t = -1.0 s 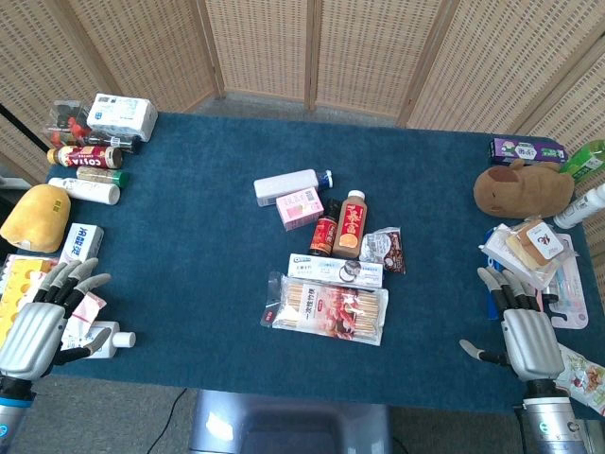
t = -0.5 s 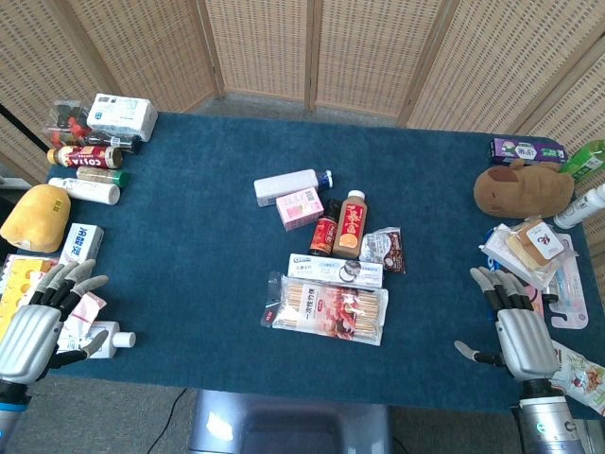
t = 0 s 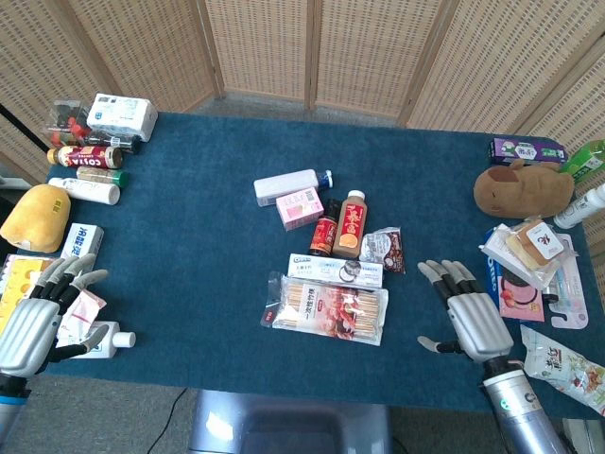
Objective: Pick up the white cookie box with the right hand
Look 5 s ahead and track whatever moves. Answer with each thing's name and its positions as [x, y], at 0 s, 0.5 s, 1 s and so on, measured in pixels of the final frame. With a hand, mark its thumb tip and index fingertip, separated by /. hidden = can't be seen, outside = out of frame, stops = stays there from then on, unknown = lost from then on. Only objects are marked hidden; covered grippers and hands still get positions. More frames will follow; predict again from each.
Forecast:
white cookie box: [336, 270] [336, 270] [336, 270] [336, 270] [336, 270] [336, 270] [336, 270] [336, 270] [337, 270] [343, 270] [346, 262]
brown and white snack packet: [383, 250] [383, 250] [383, 250] [383, 250] [397, 245] [416, 241] [421, 241] stops
left robot hand: [107, 326]/[108, 272] [103, 323]/[102, 270] [104, 323]/[104, 269] [104, 323]/[103, 267] [101, 323]/[98, 267] [108, 324]/[105, 264] [101, 324]/[95, 264] [95, 325]/[88, 266] [91, 327]/[81, 267] stops
right robot hand: [419, 339]/[419, 264] [371, 338]/[354, 266] [360, 331]/[343, 266] [361, 317]/[343, 257] [378, 302]/[370, 246] [388, 299]/[385, 240] [383, 302]/[374, 242] [379, 303]/[367, 243] [374, 297]/[364, 242] [375, 290]/[376, 249] [378, 280]/[382, 246]

